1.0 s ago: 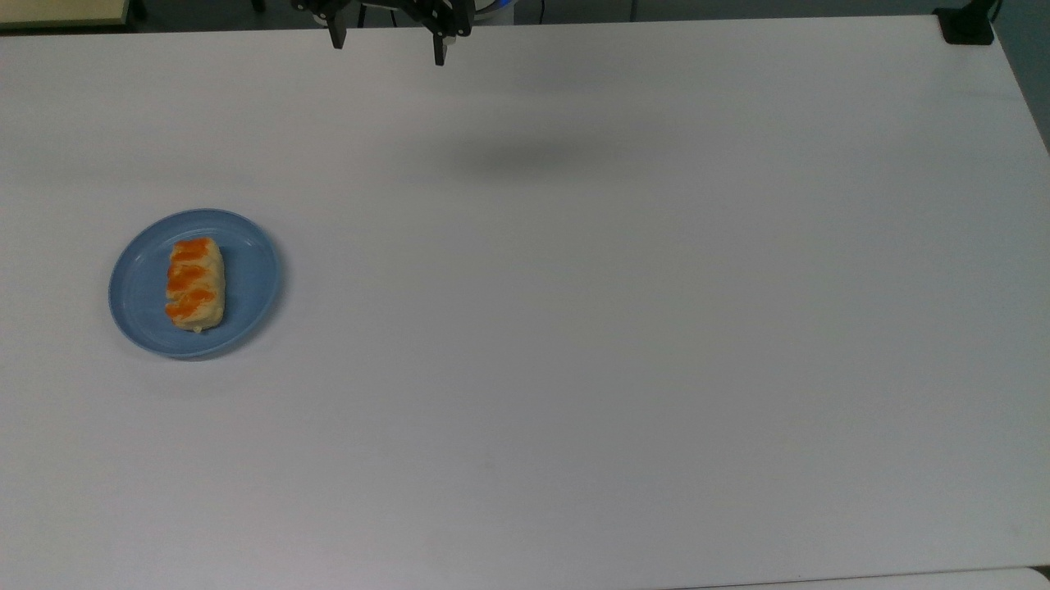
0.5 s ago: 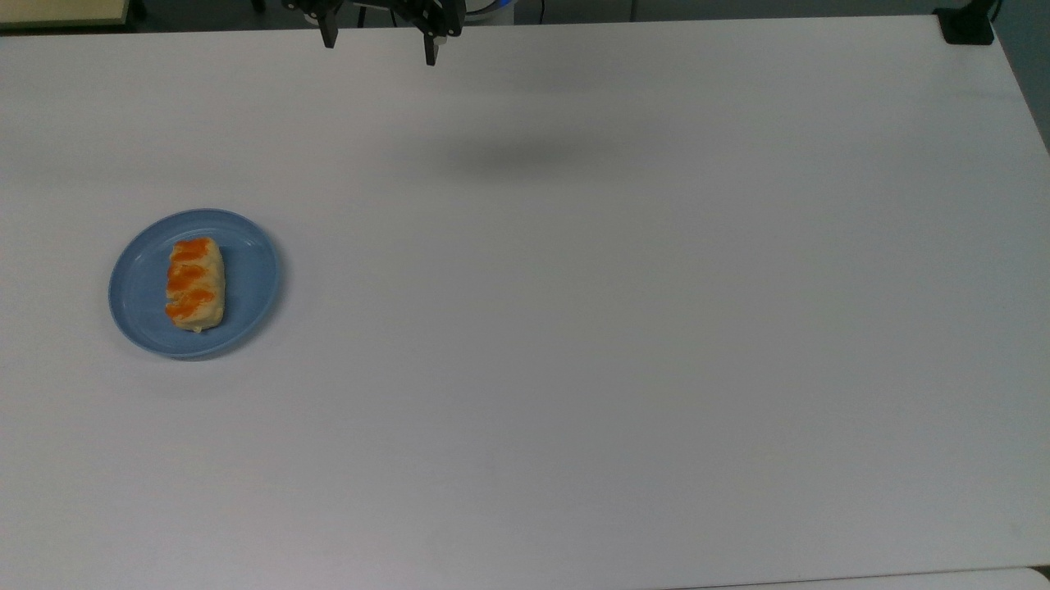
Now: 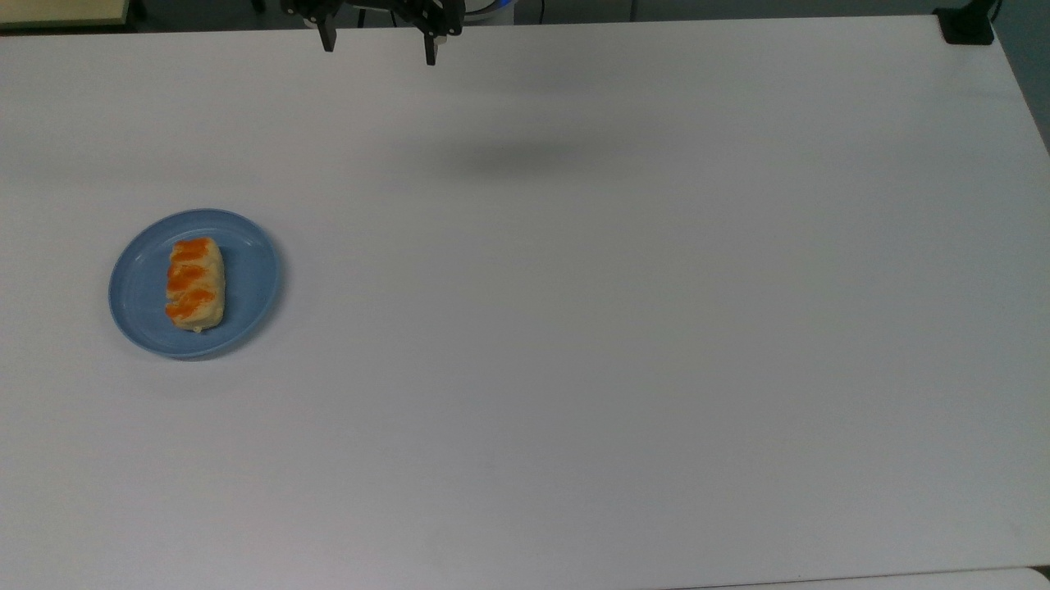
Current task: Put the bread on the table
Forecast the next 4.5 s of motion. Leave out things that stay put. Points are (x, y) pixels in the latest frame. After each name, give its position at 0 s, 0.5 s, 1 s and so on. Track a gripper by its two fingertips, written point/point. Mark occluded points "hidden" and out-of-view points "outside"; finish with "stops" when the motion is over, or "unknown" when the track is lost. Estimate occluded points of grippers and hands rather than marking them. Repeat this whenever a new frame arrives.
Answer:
toasted bread roll: (195, 284) (195, 284) (195, 284) (195, 284) (193, 285) (186, 288) (225, 284) (402, 302) (458, 304) (481, 305)
gripper: (332, 44)/(425, 55) (233, 111)/(323, 120) (148, 199)/(228, 202) (161, 259)/(236, 262) (151, 279)/(223, 283) (177, 293)/(204, 294) (205, 285)/(230, 286) (400, 308)/(425, 308) (432, 305)/(495, 303) (412, 240)/(496, 241)

